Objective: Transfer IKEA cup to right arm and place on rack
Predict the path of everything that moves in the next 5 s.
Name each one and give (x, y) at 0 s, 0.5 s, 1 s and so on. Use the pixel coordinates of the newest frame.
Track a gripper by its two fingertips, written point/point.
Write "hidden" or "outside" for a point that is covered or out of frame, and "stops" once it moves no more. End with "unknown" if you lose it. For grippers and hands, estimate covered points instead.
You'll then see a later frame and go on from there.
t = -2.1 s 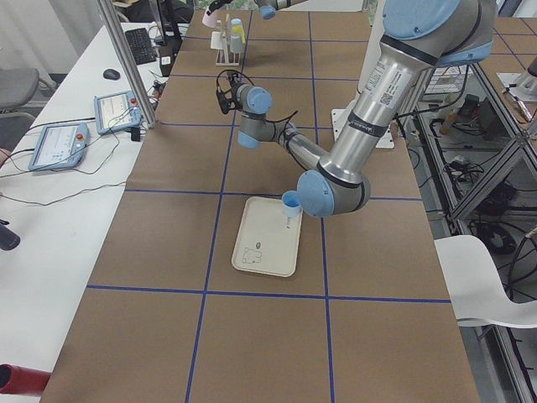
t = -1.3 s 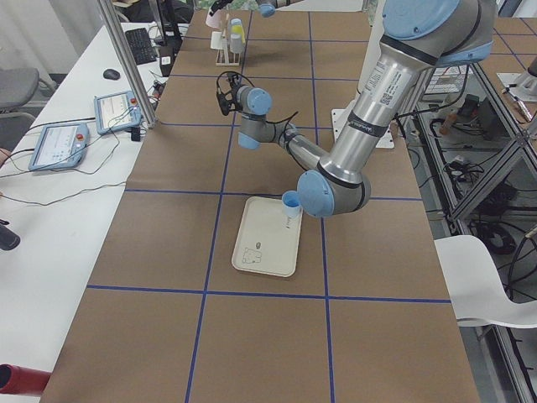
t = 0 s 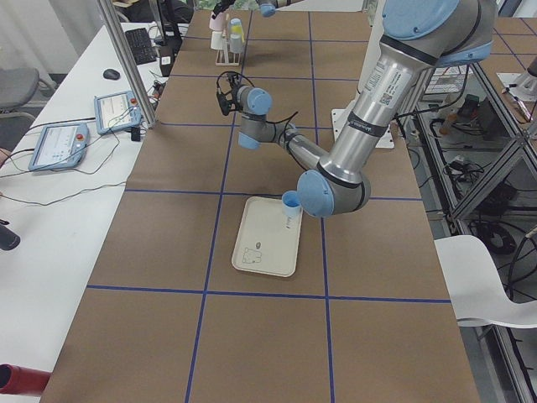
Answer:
robot's left gripper: (235, 101)/(229, 80) (235, 101)/(229, 80) (235, 101)/(229, 80) (236, 101)/(229, 80) (234, 102)/(228, 80) (219, 119)/(216, 97) (205, 164)/(208, 142) (225, 190)/(230, 169) (252, 210)/(257, 190) (270, 213)/(274, 193) (281, 211)/(286, 190)
robot's right gripper: (215, 18)/(220, 15) (215, 18)/(221, 15) (216, 19)/(222, 15) (216, 19)/(222, 15) (214, 19)/(222, 14) (212, 19)/(220, 14) (214, 21)/(221, 18) (216, 24)/(222, 21) (218, 24)/(224, 21) (221, 25)/(226, 22) (222, 27)/(227, 24)

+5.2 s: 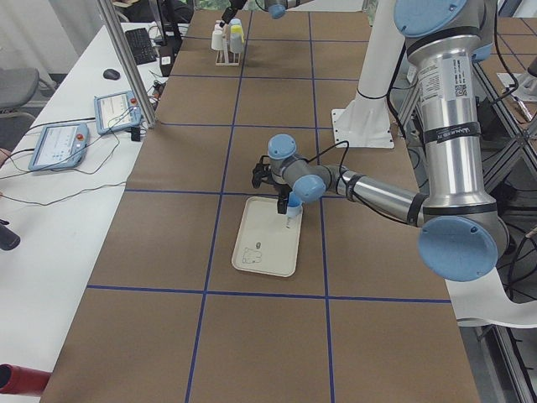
light blue cup: (292, 203) (292, 204) (291, 200) (284, 187) hidden hidden hidden hidden (258, 59) stops
robot's left gripper: (284, 213)/(288, 192) (287, 216)/(291, 198) (290, 209)/(290, 206) (283, 192)/(283, 192) (259, 145)/(259, 144) (246, 110)/(246, 109) (247, 91)/(247, 90) (254, 81)/(253, 80) (260, 72)/(260, 72) (263, 67)/(263, 67) (264, 65)/(264, 64)
robot's right gripper: (222, 27)/(227, 24) (223, 28)/(228, 24) (223, 28)/(228, 25) (222, 32)/(228, 30) (221, 40)/(228, 41) (229, 43)/(238, 48) (235, 46)/(246, 56) (240, 45)/(253, 59) (244, 46)/(257, 61) stops

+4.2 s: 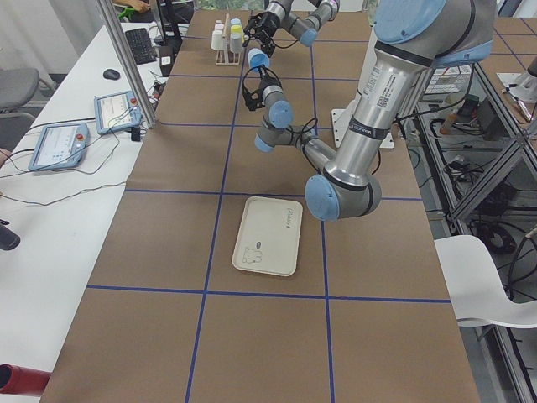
light blue cup: (258, 59) (259, 57) (260, 55) (260, 55) (257, 54) (249, 54) (240, 53) (229, 49) (213, 34) (205, 19) (205, 8)
robot's left gripper: (262, 69)/(262, 69) (264, 66)/(264, 65) (264, 64)/(264, 64) (264, 65)/(264, 64) (264, 65)/(264, 65) (263, 69)/(260, 60) (261, 78)/(255, 59) (258, 81)/(251, 63) (255, 87)/(248, 68) (254, 91)/(247, 73) (253, 94)/(247, 75)
robot's right gripper: (245, 47)/(259, 62) (246, 46)/(260, 62) (248, 46)/(262, 62) (249, 46)/(262, 62) (250, 50)/(260, 61) (249, 49)/(259, 60) (243, 49)/(251, 60) (222, 43)/(228, 49) (203, 26)/(209, 27) (196, 10)/(202, 9) (201, 3)/outside

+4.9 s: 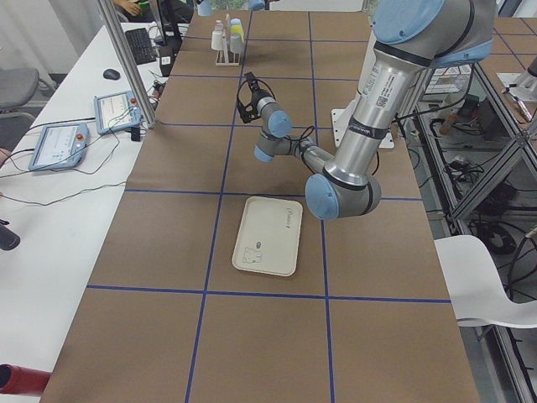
light blue cup: (204, 8) (208, 10) (212, 12) (216, 14) (217, 15) (218, 15) (218, 15) (219, 16) (218, 20) (217, 23) (216, 25)
robot's left gripper: (253, 93)/(247, 75) (253, 94)/(247, 76) (254, 94)/(247, 76) (253, 94)/(247, 76) (254, 94)/(247, 76) (254, 94)/(247, 75) (253, 94)/(247, 76) (254, 94)/(247, 76) (254, 94)/(247, 76) (252, 94)/(246, 76) (240, 111)/(238, 91)
robot's right gripper: (199, 3)/outside (205, 5)/outside (208, 8)/(213, 3) (211, 12)/(215, 7) (212, 14)/(216, 9) (212, 13)/(216, 8) (211, 12)/(216, 7) (212, 14)/(217, 8) (213, 17)/(217, 11) (213, 18)/(219, 10) (215, 9)/(219, 2)

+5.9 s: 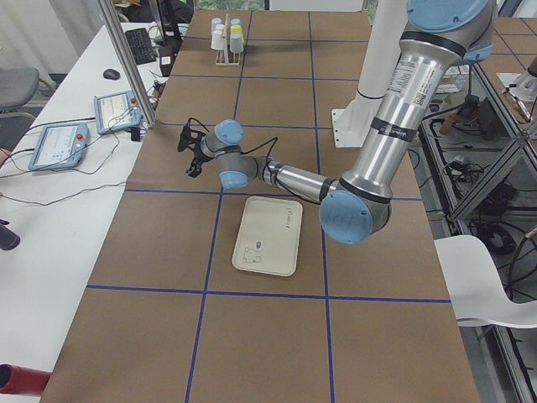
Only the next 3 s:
robot's left gripper: (186, 175)/(192, 154) (164, 225)/(179, 208) (175, 251)/(187, 225) (185, 274)/(198, 247) (190, 278)/(201, 250) (194, 275)/(205, 247) (200, 274)/(212, 246)
robot's right gripper: (246, 0)/outside (256, 9)/(254, 1) (254, 14)/(253, 7) (256, 11)/(255, 4) stops

